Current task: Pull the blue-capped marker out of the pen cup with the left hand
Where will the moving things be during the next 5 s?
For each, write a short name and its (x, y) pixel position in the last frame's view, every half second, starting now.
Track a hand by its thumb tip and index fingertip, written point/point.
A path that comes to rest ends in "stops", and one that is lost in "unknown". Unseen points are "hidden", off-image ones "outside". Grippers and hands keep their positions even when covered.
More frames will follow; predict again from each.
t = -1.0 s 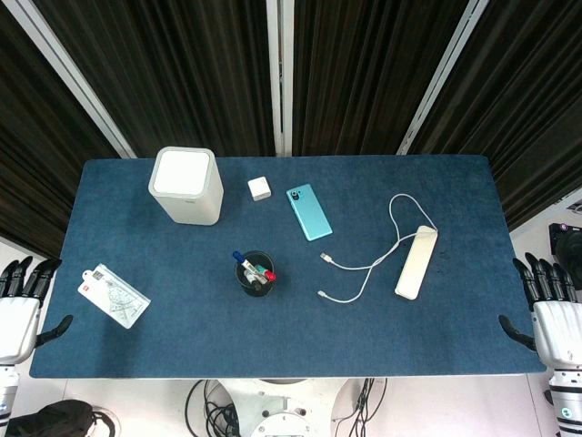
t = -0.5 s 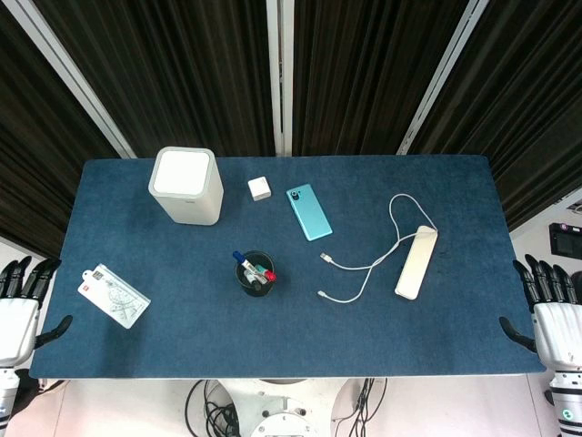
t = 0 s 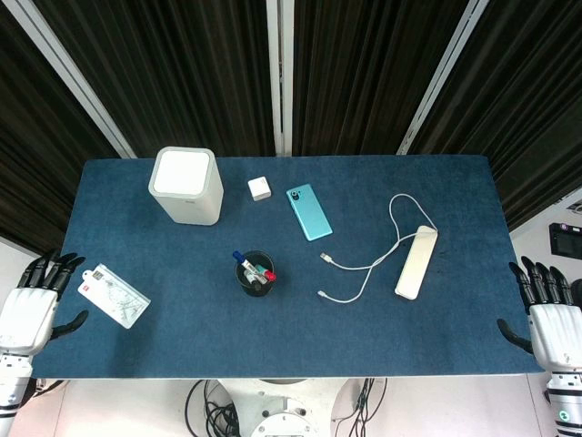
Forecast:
blue-capped marker: (250, 268) (250, 268) (250, 268) (250, 268) (250, 268) (250, 268) (249, 269) (251, 266) (244, 255) (206, 243) (194, 249)
red-capped green marker: (265, 272) (265, 272) (265, 272) (265, 272) (265, 272) (265, 272) (265, 272) (257, 259) (255, 257) (247, 265) (245, 267)
left robot hand: (86, 311)/(85, 259) (144, 287)/(155, 240) (199, 272)/(217, 231) (220, 272)/(237, 240) (232, 269)/(244, 249) (235, 267)/(241, 253) (236, 266)/(240, 255) (242, 266)/(244, 255) (233, 258)/(235, 247) (194, 249)/(195, 238) (184, 253)/(185, 243)
right robot hand: (498, 320)/(510, 263) (503, 319)/(517, 262) (508, 319)/(523, 261) (512, 317)/(528, 260) (514, 316)/(531, 258) stops

